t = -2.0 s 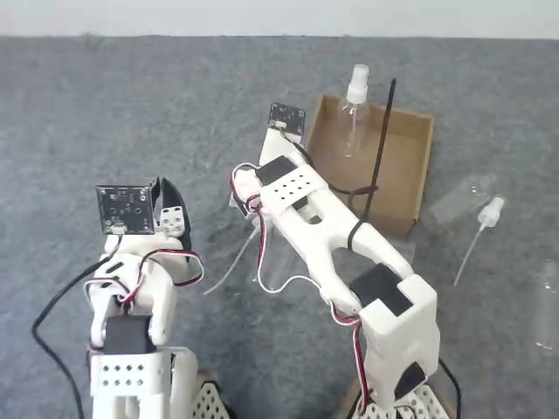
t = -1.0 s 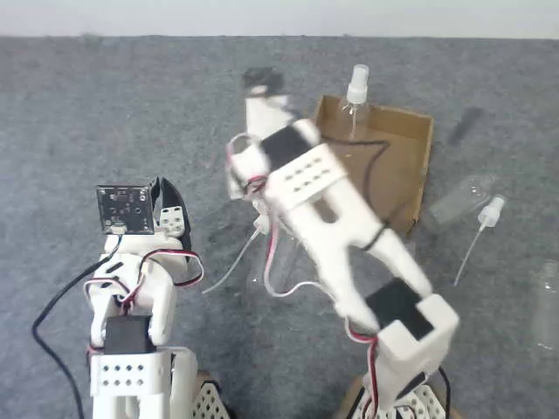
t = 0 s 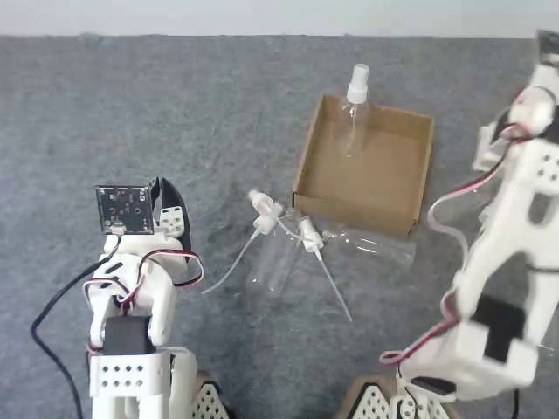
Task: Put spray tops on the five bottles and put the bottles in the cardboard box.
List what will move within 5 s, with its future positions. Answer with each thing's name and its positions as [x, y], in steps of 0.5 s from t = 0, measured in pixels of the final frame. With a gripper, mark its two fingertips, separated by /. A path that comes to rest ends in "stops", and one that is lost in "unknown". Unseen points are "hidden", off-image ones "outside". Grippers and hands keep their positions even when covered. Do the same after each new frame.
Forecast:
white spray top: [482, 230] [482, 230] [482, 230] hidden hidden hidden [241, 244] [220, 244] [224, 241] [228, 239] [231, 237]
white spray top: [277, 216] [277, 216] [277, 216] [277, 216] [277, 216] [277, 216] hidden [289, 203] stops
right gripper: [487, 176]/[512, 182] [477, 203]/[502, 212] [479, 215]/[496, 219] [431, 204]/[445, 205] [370, 187]/[384, 185] [304, 179]/[318, 175] [233, 204]/[247, 200] [240, 215]/[258, 211] [333, 217]/[353, 216] [425, 218]/[448, 221] [496, 237]/[522, 243]

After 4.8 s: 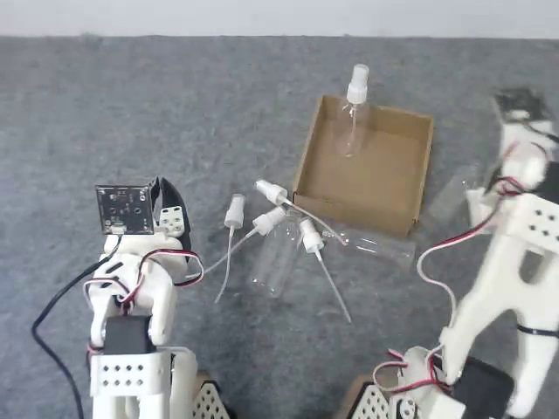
white spray top: [231, 237] [231, 237] [231, 237] [231, 237] [231, 237] [231, 237] [231, 237] [231, 237] [228, 237] [214, 233] [200, 218]
left gripper: [158, 177]/[163, 177] [158, 177]/[163, 177] [158, 177]/[163, 177] [158, 177]/[163, 177] [158, 177]/[163, 177] [158, 177]/[163, 177] [156, 175]/[163, 175] [202, 191]/[224, 196] [216, 207]/[240, 212] [218, 205]/[231, 209] [203, 183]/[217, 186]
right gripper: [481, 219]/[505, 224] [519, 264]/[547, 271] [513, 290]/[551, 300] [515, 299]/[552, 304] [520, 305]/[554, 306] [520, 306]/[552, 311] [489, 275]/[522, 290] [492, 261]/[525, 275] stops

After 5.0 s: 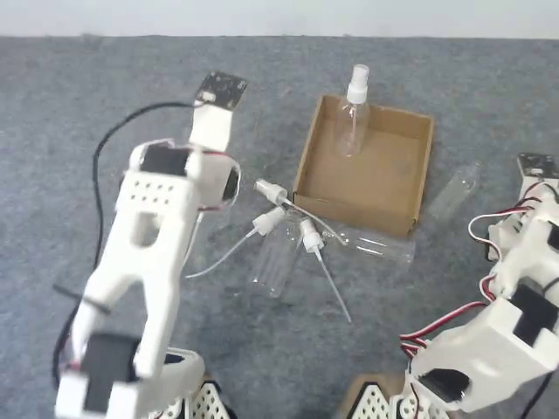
white spray top: [200, 216] [195, 240] [195, 246] [195, 246] [192, 239] [173, 194] [159, 150] [160, 130] [170, 136] [184, 152] [199, 167]
clear plastic bottle: hidden hidden hidden hidden hidden [281, 197] [267, 211] [240, 237] [235, 244] [238, 244] [242, 242]
left gripper: [204, 181]/[218, 184] [196, 206]/[210, 210] [196, 214]/[210, 217] [196, 214]/[210, 217] [196, 199]/[211, 201] [167, 153]/[190, 153] [135, 110]/[165, 105] [123, 81]/[153, 72] [136, 88]/[165, 79] [158, 108]/[185, 101] [180, 128]/[207, 124]
right gripper: [491, 261]/[524, 274] [503, 246]/[536, 258] [491, 251]/[524, 258] [480, 256]/[516, 264] [465, 226]/[506, 231] [351, 201]/[387, 188] [243, 217]/[275, 187] [212, 245]/[246, 210] [206, 254]/[239, 217] [209, 256]/[241, 219] [211, 254]/[241, 217]

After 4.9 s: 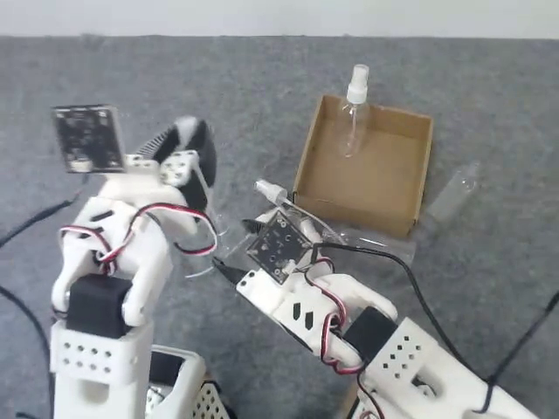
white spray top: [196, 165] [213, 179] [216, 191] [218, 203] [218, 200] [218, 196] [223, 197] [279, 112] [253, 112] [247, 143] [302, 130]
clear plastic bottle: [241, 244] [243, 236] [241, 235] [242, 235] [242, 234] [242, 234] [242, 230] [286, 153] [264, 152] [259, 181] [308, 167]
left gripper: [176, 125]/[204, 120] [196, 143]/[221, 142] [192, 141]/[222, 142] [186, 128]/[221, 134] [198, 138]/[231, 145] [210, 147]/[240, 157] [156, 143]/[194, 149] [200, 194]/[254, 206] [225, 197]/[280, 226] [224, 194]/[276, 223] [224, 195]/[272, 219]
right gripper: [212, 258]/[242, 220] [207, 243]/[237, 205] [207, 243]/[238, 204] [206, 236]/[240, 203] [207, 238]/[241, 203] [208, 240]/[241, 203] [214, 232]/[247, 200] [257, 144]/[302, 122] [236, 148]/[281, 128] [228, 178]/[275, 156] [275, 157]/[325, 141]

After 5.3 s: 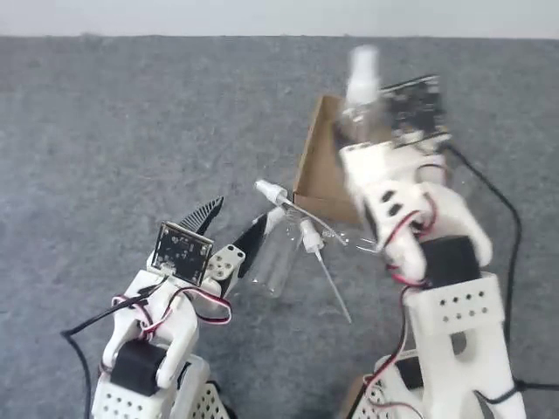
white spray top: [363, 99] [423, 78] [418, 89] [414, 99] [411, 103] [411, 104] [409, 104] [408, 104] [408, 103] [416, 107] [418, 108]
clear plastic bottle: [364, 133] [413, 107] [410, 118] [406, 127] [404, 131] [404, 132] [402, 132] [401, 132] [401, 131] [408, 135] [410, 135]
left gripper: [224, 196]/[267, 213] [205, 193]/[211, 194] stops
right gripper: [334, 121]/[385, 113] [390, 91]/[436, 93] [390, 101]/[431, 103] [389, 111]/[426, 112] [387, 114]/[424, 115] [387, 114]/[424, 115] [386, 115]/[423, 116] [384, 115]/[421, 116] [384, 113]/[422, 114] [390, 117]/[431, 119] [393, 116]/[435, 118]

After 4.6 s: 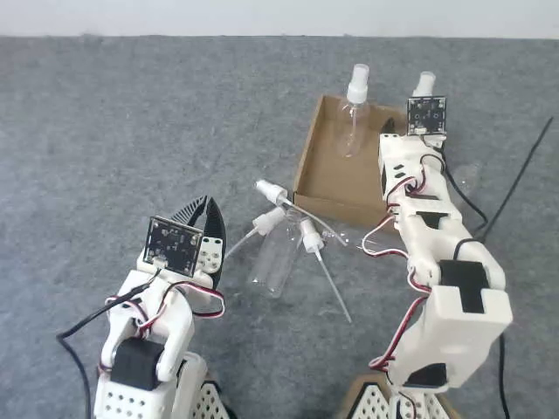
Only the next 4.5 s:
right gripper: [391, 118]/[433, 120] [394, 116]/[436, 118] [398, 103]/[443, 105] [405, 91]/[454, 94] [413, 103]/[465, 107] [442, 151]/[490, 161] [448, 179]/[487, 194] [443, 187]/[478, 202] [451, 200]/[484, 211] [466, 221]/[498, 224]

